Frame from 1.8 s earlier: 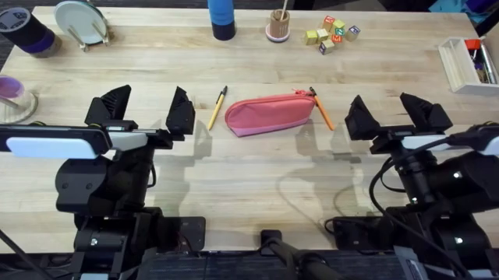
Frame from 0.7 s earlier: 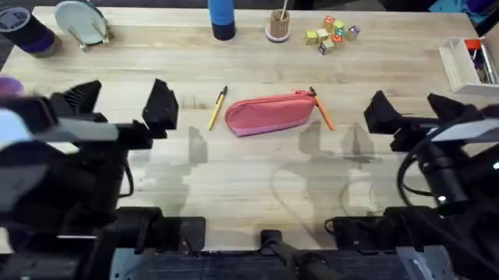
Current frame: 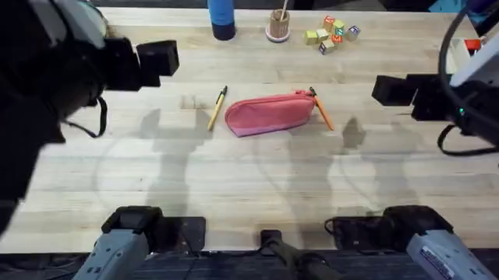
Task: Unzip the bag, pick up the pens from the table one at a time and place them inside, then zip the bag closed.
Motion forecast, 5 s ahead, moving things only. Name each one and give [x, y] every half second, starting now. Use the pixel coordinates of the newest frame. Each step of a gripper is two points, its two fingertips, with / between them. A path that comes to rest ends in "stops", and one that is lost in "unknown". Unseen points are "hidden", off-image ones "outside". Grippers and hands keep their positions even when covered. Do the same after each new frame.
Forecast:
robot's left gripper: [106, 44]/[160, 46] [133, 40]/[182, 47] [158, 46]/[199, 71] [171, 41]/[205, 78] [182, 52]/[211, 85] [217, 80]/[233, 110] [225, 87]/[239, 114] [232, 94]/[242, 116] [238, 106]/[238, 106] stops
robot's right gripper: [386, 80]/[437, 80] [384, 80]/[434, 80] [384, 80]/[435, 79] [384, 80]/[435, 79] [384, 80]/[435, 79] [384, 80]/[435, 79] [384, 80]/[435, 79] [384, 80]/[435, 78] [375, 77]/[422, 75] [352, 70]/[392, 68] [326, 52]/[364, 46]

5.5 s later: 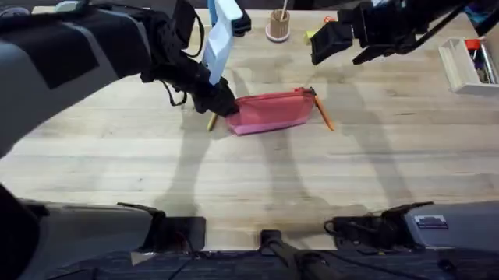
robot's right gripper: [317, 59]/[353, 58] [307, 66]/[341, 67] [286, 78]/[318, 75] [284, 86]/[312, 84] [292, 87]/[303, 86] [298, 88]/[298, 88] [296, 85]/[296, 85] [289, 82]/[289, 82] [286, 80]/[286, 80] [284, 62]/[284, 62] [304, 42]/[306, 42]

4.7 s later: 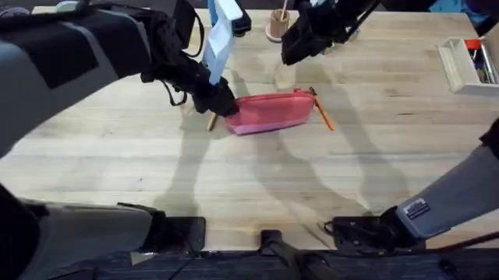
robot's right gripper: [286, 59]/[286, 59] [292, 39]/[325, 39] [295, 48]/[330, 48] [294, 56]/[329, 54] [281, 79]/[313, 77] [280, 91]/[307, 89] [289, 91]/[302, 91] [296, 90]/[303, 90] [300, 88]/[303, 87] [301, 78]/[302, 78] [299, 79]/[299, 79]

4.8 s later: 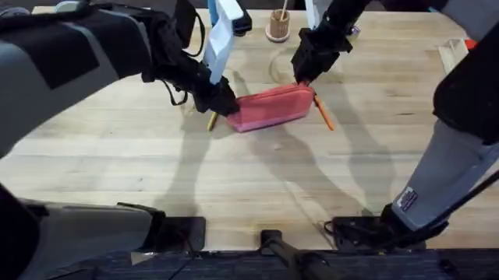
pink zippered pencil bag: [271, 107] [264, 107] [252, 108] [250, 108] [248, 108] [247, 108] [251, 109] stops
robot's left gripper: [239, 105]/[239, 105] [234, 106]/[234, 106] [227, 107]/[227, 107] [225, 107]/[225, 108] [223, 109]/[223, 109] [223, 109]/[223, 109] [228, 104]/[228, 104] stops
robot's right gripper: [302, 79]/[302, 79] [288, 77]/[288, 77] [265, 83]/[265, 83] [259, 85]/[259, 85] [253, 84]/[253, 84] [246, 85]/[252, 84] [256, 67]/[282, 77] [294, 37]/[323, 50] [291, 40]/[322, 46] stops

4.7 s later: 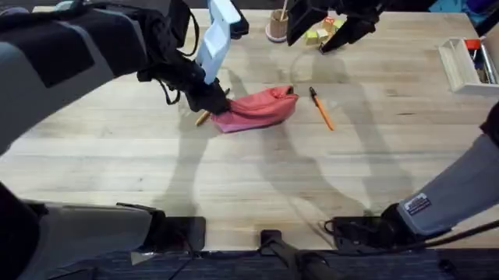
robot's right gripper: [291, 40]/[322, 46] [276, 47]/[307, 46] [264, 68]/[291, 60] [265, 93]/[289, 84] [263, 97]/[286, 87] [270, 97]/[282, 92] [276, 95]/[279, 94] [279, 91]/[279, 91] [278, 84]/[278, 84] [282, 75]/[282, 75] [277, 74]/[277, 74]

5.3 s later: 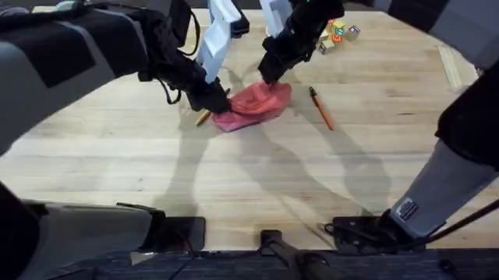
pink zippered pencil bag: [253, 106] [249, 105] [244, 103] [241, 101] [247, 99] [258, 96] [264, 95] stops
robot's right gripper: [267, 79]/[267, 79] [258, 80]/[258, 80] [245, 77]/[245, 77] [237, 76]/[237, 76] [245, 74]/[245, 74] [314, 25]/[329, 26] [309, 26]/[341, 30] [285, 21]/[316, 14] [271, 54]/[297, 42] [269, 65]/[288, 56] [272, 70]/[282, 65]

